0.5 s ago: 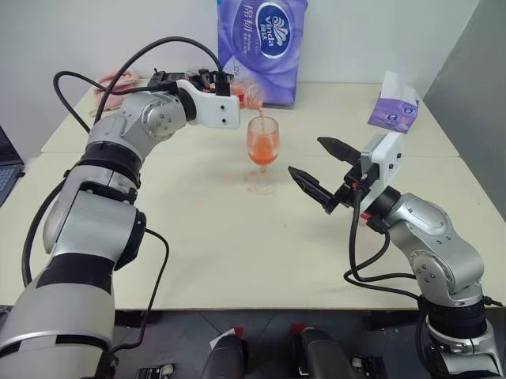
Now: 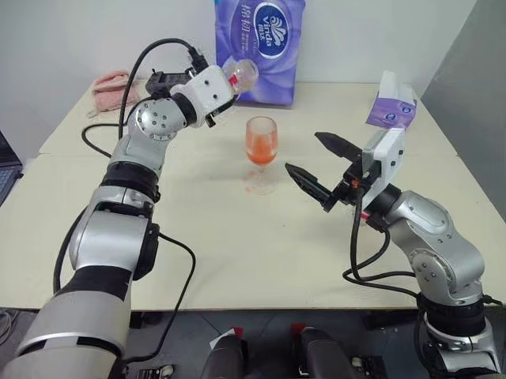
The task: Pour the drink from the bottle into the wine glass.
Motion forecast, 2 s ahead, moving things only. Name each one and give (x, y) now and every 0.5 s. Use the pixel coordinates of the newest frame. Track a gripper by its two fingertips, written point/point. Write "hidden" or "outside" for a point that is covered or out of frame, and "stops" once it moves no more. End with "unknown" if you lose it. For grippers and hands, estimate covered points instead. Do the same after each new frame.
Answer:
clear bottle with orange drink: (219, 92) (188, 128) (174, 150) stops
left gripper: (213, 78)/(228, 96) (177, 122)/(197, 124) (160, 147)/(184, 142) (157, 156)/(191, 153) (158, 181)/(195, 179)
right gripper: (285, 163)/(315, 134) (284, 187)/(308, 153) (283, 196)/(306, 161) (288, 197)/(311, 165) (305, 208)/(330, 182)

